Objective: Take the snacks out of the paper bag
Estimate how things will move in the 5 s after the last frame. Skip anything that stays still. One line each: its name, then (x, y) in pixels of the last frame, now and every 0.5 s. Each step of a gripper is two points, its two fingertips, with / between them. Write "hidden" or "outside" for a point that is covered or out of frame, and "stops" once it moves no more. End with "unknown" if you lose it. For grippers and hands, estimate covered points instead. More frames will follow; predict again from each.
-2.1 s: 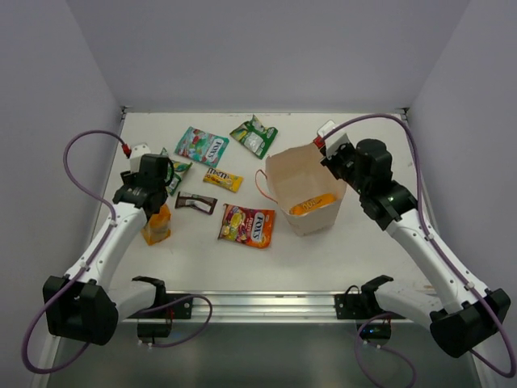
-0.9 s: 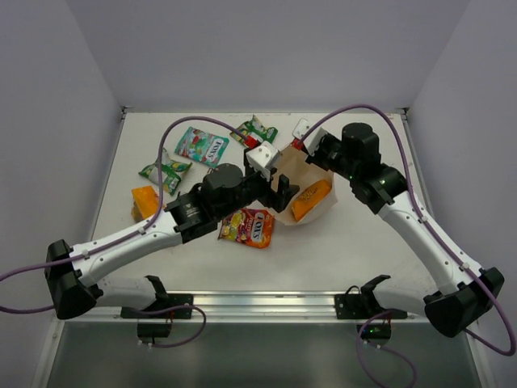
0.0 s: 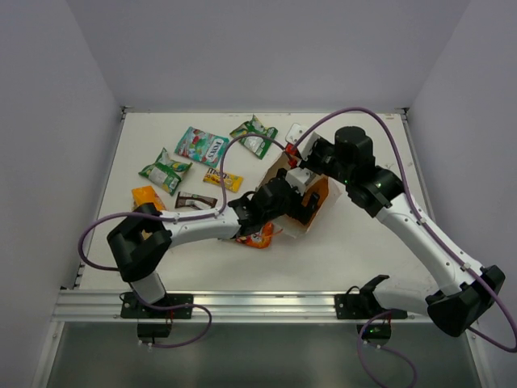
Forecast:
paper bag with orange handles: (300, 194) (298, 193) (303, 194) (300, 198) (308, 181) (299, 185) (296, 191) (294, 190) (287, 202) (277, 202) (292, 190)
orange snack pouch: (313, 199) (318, 200) (310, 208) hidden (317, 187) (313, 196) (309, 201) (309, 198) (294, 185) (285, 174) (294, 173)
robot's left gripper: (297, 191)/(317, 207) (315, 200)/(315, 200) (299, 185)/(299, 185) (299, 180)/(315, 192) (299, 189)/(319, 208) (302, 189)/(322, 206) (300, 190)/(321, 202) (306, 194)/(309, 195) (285, 188)/(289, 190) (275, 169)/(280, 172) (288, 164)/(294, 168)
robot's right gripper: (300, 147)/(300, 147) (301, 153)/(301, 153) (316, 147)/(316, 147) (317, 156)/(317, 156) (315, 136)/(315, 136) (304, 137)/(304, 137) (295, 144)/(295, 144) (295, 148)/(295, 148) (307, 143)/(307, 143) (304, 141)/(305, 141) (313, 136)/(313, 136)

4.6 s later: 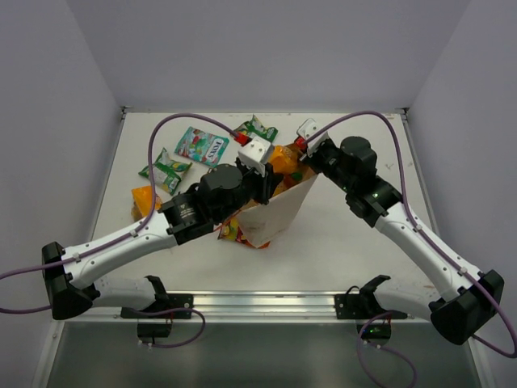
paper bag with orange handles: (275, 200) (299, 187) (314, 189) (315, 186) (332, 177) (345, 177) (357, 163) (365, 154) stops
orange snack pouch: (284, 171) (298, 174) (300, 172) (272, 134) (256, 115) (270, 167) stops
robot's left gripper: (275, 170)/(281, 173) (292, 165)/(298, 169) (298, 175)/(304, 179) (259, 132)/(265, 135) (245, 115)/(252, 116) (260, 163)/(281, 169) (232, 114)/(266, 116) (159, 130)/(193, 126) (149, 136)/(185, 132) (89, 139)/(132, 134) (56, 179)/(99, 171)
robot's right gripper: (304, 142)/(304, 142) (314, 137)/(314, 137) (315, 144)/(315, 144) (343, 150)/(343, 150) (369, 150)/(369, 150) (385, 153)/(385, 153) (397, 129)/(397, 129) (397, 128)/(414, 134) (401, 123)/(435, 135) (424, 164)/(475, 165) (415, 189)/(462, 182)

